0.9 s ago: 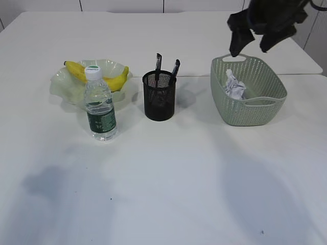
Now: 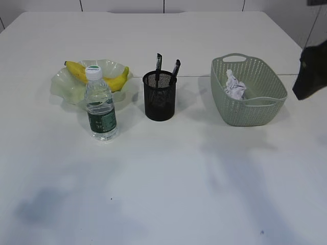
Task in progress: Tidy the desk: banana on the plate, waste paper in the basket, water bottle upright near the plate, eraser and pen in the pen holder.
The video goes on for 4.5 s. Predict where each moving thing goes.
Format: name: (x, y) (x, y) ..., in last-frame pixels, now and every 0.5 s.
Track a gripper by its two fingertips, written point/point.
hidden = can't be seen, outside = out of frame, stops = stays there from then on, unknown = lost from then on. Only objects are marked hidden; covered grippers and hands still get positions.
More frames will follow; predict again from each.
robot's right gripper: (300, 93)/outside outside outside stops

